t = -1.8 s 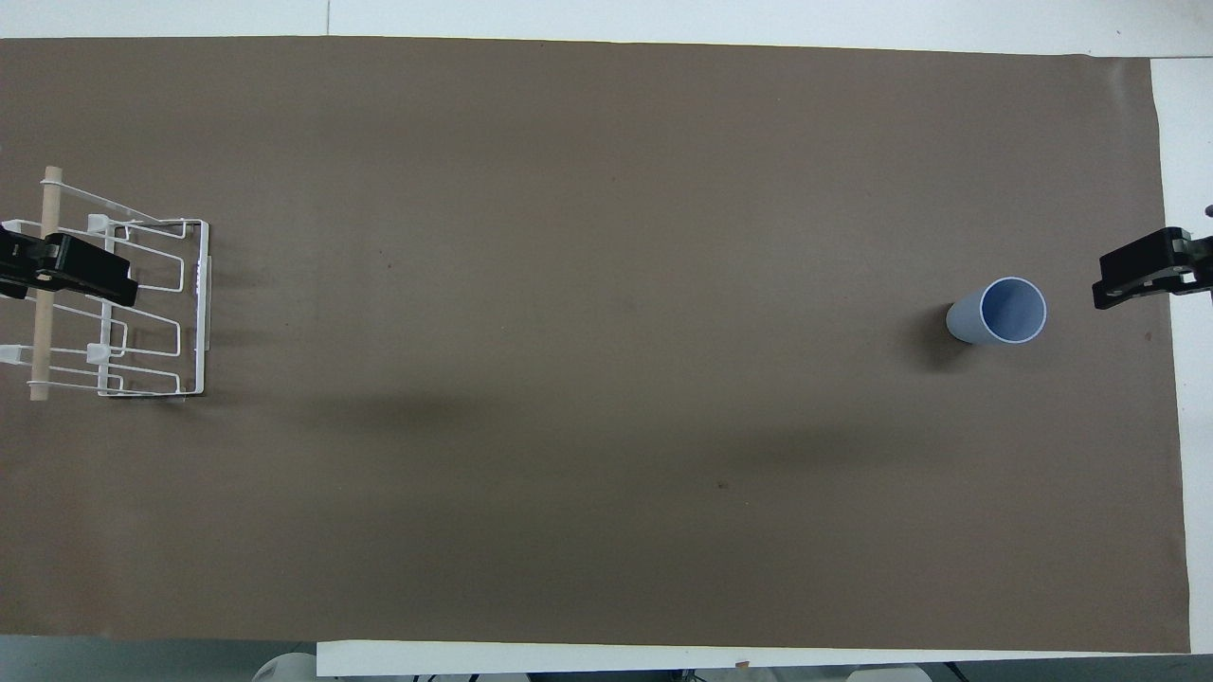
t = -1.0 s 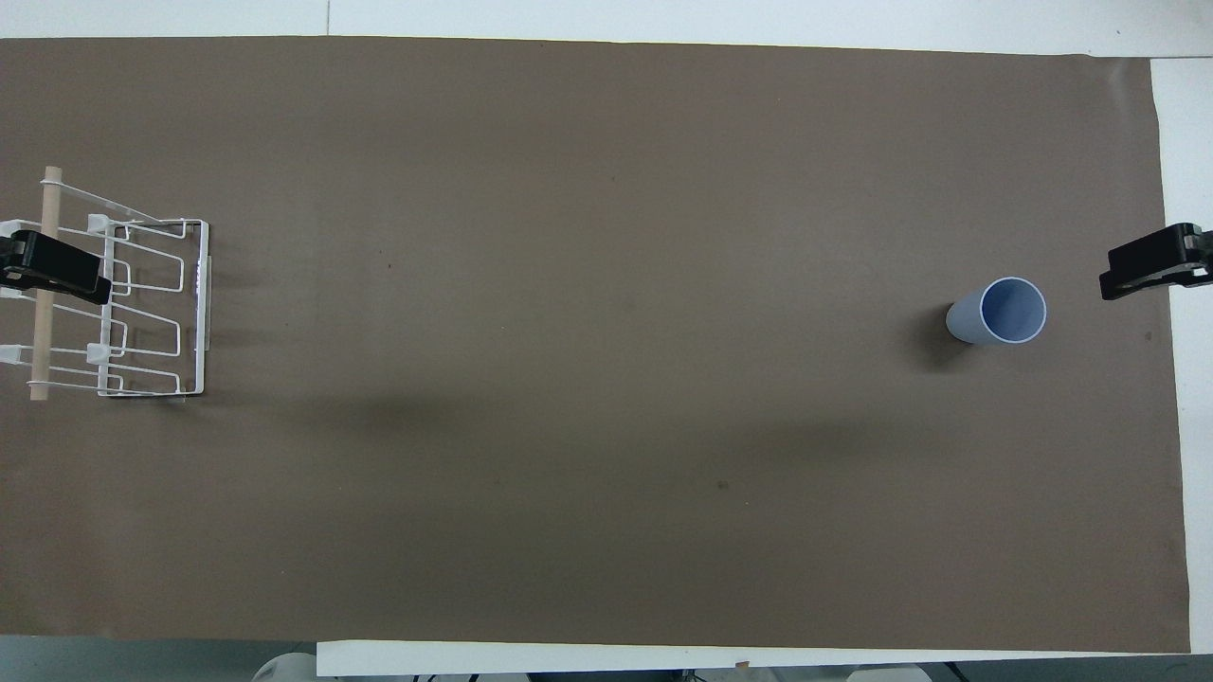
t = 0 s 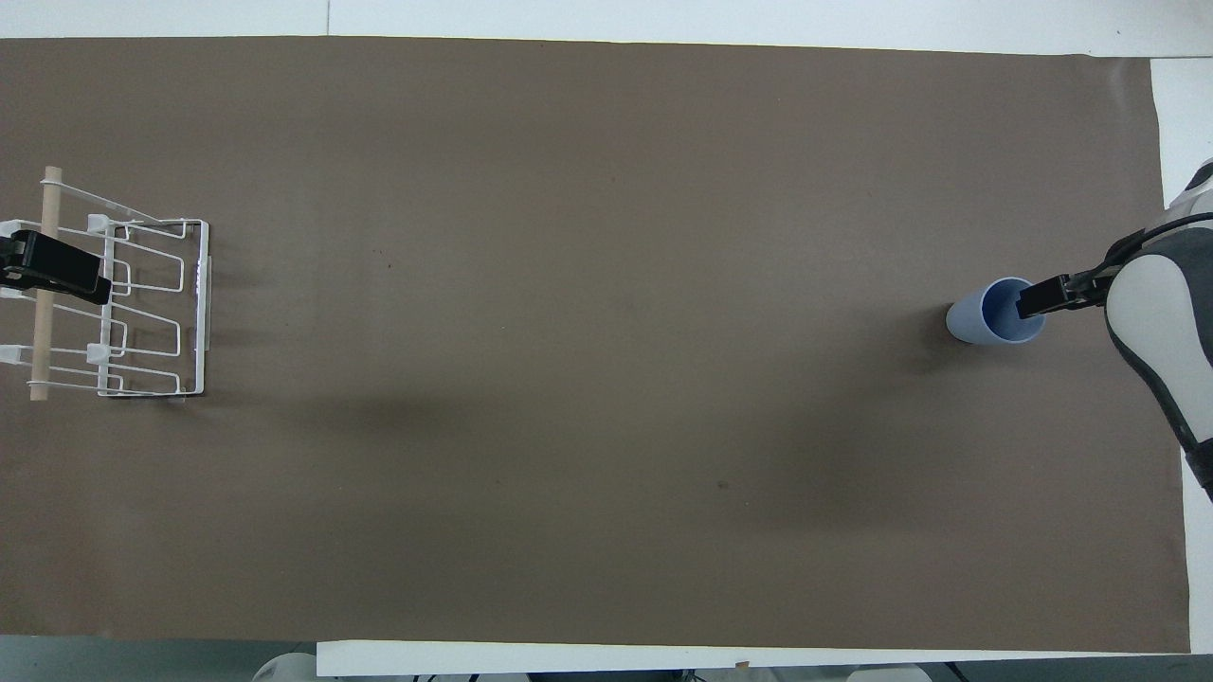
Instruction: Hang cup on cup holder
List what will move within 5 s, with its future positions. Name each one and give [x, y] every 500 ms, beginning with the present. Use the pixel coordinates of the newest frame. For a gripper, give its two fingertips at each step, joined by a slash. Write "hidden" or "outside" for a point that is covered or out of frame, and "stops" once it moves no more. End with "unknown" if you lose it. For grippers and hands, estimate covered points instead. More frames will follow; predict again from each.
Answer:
blue plastic cup: [997, 313] [997, 313] [997, 313] [997, 313] [998, 318] [999, 321] [870, 309] [694, 286] [550, 294] [495, 314] [496, 316]
robot's left gripper: [97, 291]/outside [97, 291]/outside [97, 291]/outside [97, 291]/outside [97, 291]/outside [98, 291]/outside [114, 287]/[10, 298] [249, 279]/[162, 337] [249, 279]/[162, 337] [258, 275]/[175, 339] [240, 247]/[165, 318]
robot's right gripper: [1090, 301]/[1019, 312] [1072, 300]/[1011, 316] [1058, 303]/[1007, 317] [1043, 311]/[1010, 320] [1028, 319]/[1016, 322] [1024, 318]/[1020, 319] [898, 302]/[895, 303] [696, 300]/[694, 299] [576, 310]/[573, 309] [527, 329]/[525, 328] [531, 329]/[528, 328]

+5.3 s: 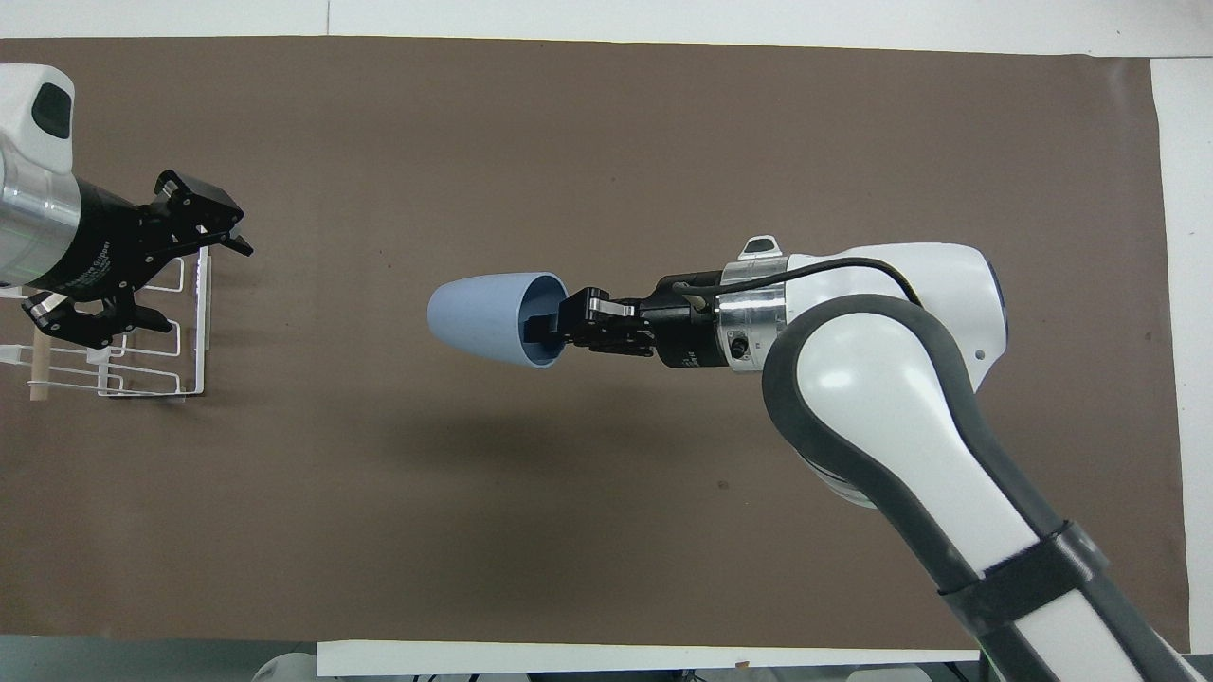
blue plastic cup: [498, 318] [498, 318] [499, 318] [500, 320] [500, 320] [505, 323] [507, 324] [511, 324] [443, 314] hidden hidden
robot's left gripper: [238, 247]/[164, 318] [303, 242]/[265, 337] [426, 279]/[410, 384] [489, 277]/[477, 380] [519, 273]/[512, 371] [543, 277]/[534, 374] [549, 282]/[542, 365] [555, 289]/[547, 371] [495, 270]/[486, 349] [313, 287]/[289, 358] [182, 263]/[149, 326]
robot's right gripper: [533, 332]/[530, 331] [533, 333]/[531, 332] [534, 335]/[531, 333] [534, 335]/[532, 334] [535, 336]/[532, 335] [537, 337]/[535, 335] [541, 338]/[538, 337] [559, 336]/[527, 315] [662, 302]/[615, 273] [781, 285]/[716, 283] [1001, 261]/[916, 270]

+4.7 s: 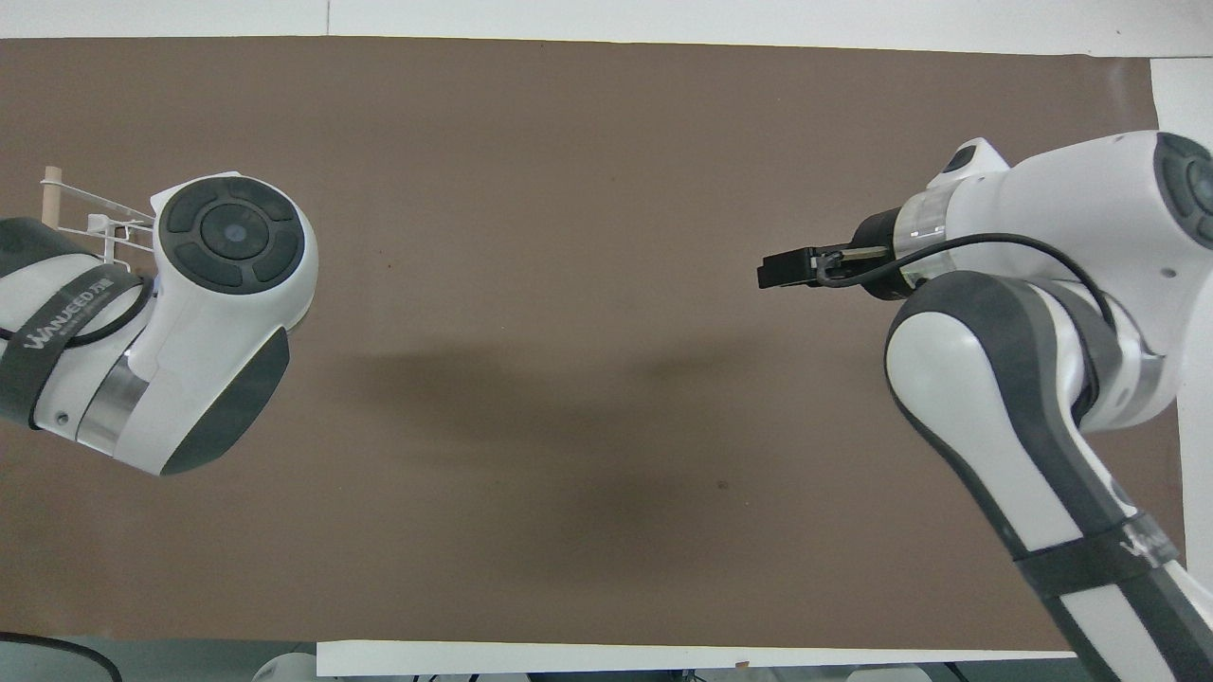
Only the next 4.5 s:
blue plastic cup: hidden hidden [15, 193] [32, 180] [44, 195] [63, 205] hidden hidden [140, 241] [140, 241]
robot's left gripper: [266, 288]/[238, 354] [141, 245]/[105, 308] [60, 185]/[19, 246] [68, 178]/[31, 235] [78, 191]/[46, 250] [111, 185]/[75, 252] [119, 193]/[91, 263] [156, 205]/[103, 267] [174, 233]/[97, 283] [101, 265]/[1, 294]
robot's right gripper: [839, 275]/[770, 279] [1056, 257]/[962, 270] [1177, 262]/[1065, 274] [1180, 271]/[1068, 282] [1172, 285]/[1061, 296] [1169, 290]/[1058, 302] [1179, 296]/[1069, 305] outside/[1133, 306] outside/[1121, 305] outside/[1121, 305]

